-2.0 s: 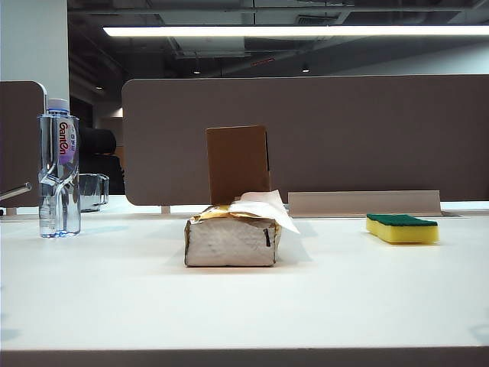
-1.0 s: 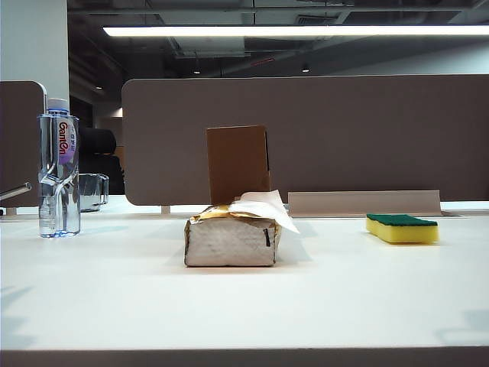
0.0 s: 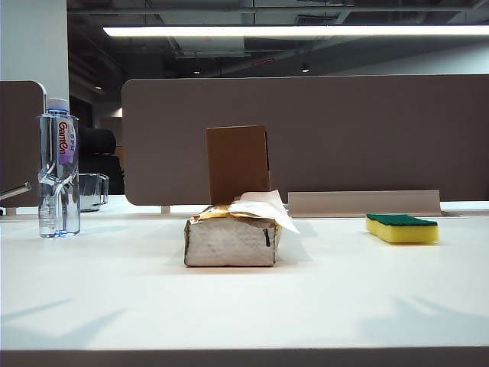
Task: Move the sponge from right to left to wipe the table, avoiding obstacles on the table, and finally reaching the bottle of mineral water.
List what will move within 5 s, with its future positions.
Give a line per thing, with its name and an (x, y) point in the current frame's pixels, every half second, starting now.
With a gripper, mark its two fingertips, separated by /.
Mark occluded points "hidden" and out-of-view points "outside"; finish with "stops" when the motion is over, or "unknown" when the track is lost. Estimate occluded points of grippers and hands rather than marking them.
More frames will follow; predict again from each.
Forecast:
yellow and green sponge: (402, 229) (402, 229) (402, 229) (402, 229) (403, 229) (405, 228) (405, 226) (409, 227) (428, 234) (454, 247) (475, 268)
right gripper: outside outside (424, 100)/(474, 128) (400, 164)/(443, 187) (392, 203)/(436, 224) (404, 220)/(437, 232) (414, 224)/(422, 227) (419, 227)/(426, 230) (438, 234)/(445, 237) (452, 240)/(460, 242) outside

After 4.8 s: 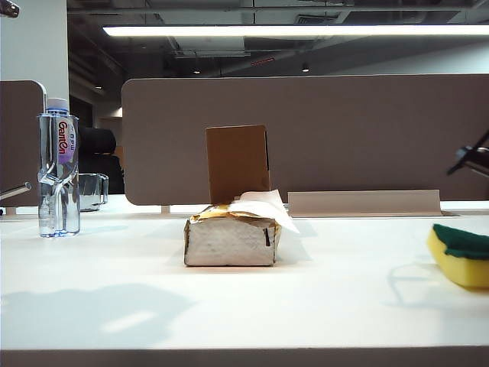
yellow and green sponge: (472, 258) (478, 279) (388, 277) (292, 279) (208, 284) (201, 284) stops
right gripper: outside outside outside (307, 277)/(319, 283) (234, 282)/(245, 288) (216, 279)/(238, 288) (218, 264)/(257, 285) (229, 204)/(274, 231) (333, 140)/(374, 164) (430, 71)/(463, 95) outside

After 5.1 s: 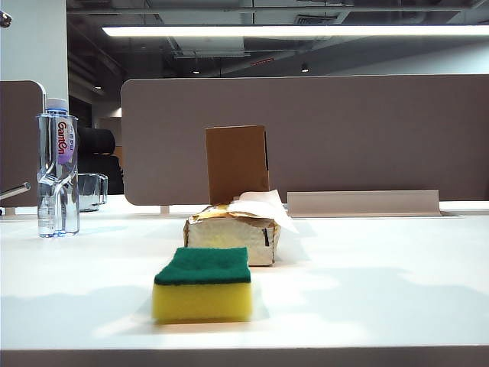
yellow and green sponge: (202, 285) (202, 285) (202, 285) (202, 285) (202, 285) (202, 285) (201, 285) (204, 287) (207, 288) (180, 281) (113, 275)
left gripper: outside outside outside (104, 93)/(74, 160) (139, 152)/(97, 213) (206, 202)/(156, 261) (224, 229)/(173, 280) (213, 258)/(173, 285) (201, 278)/(180, 285) (167, 274)/(155, 279) (99, 268)/(86, 275)

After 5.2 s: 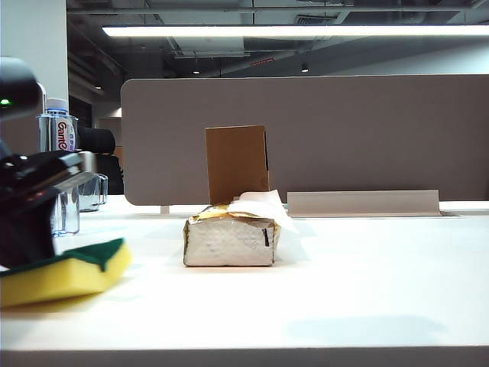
yellow and green sponge: (64, 274) hidden hidden hidden (2, 252) (8, 247) (26, 238) (23, 233) (32, 236) stops
left gripper: (52, 267)/(39, 273) outside outside outside outside outside (10, 232)/(2, 234) (13, 230)/(2, 232) (25, 229)/(5, 232) (31, 216)/(9, 222) (30, 156)/(5, 162)

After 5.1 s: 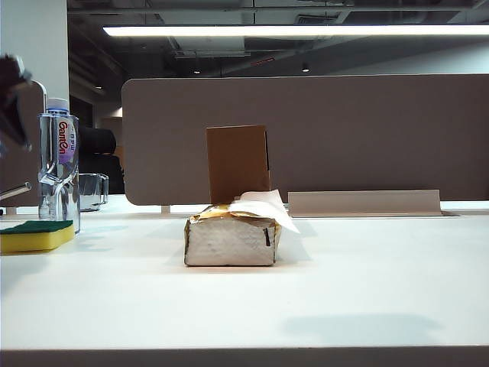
left gripper: (30, 149)/(5, 155) (60, 57)/(39, 65) (63, 0)/(42, 8) outside outside outside outside outside outside outside outside

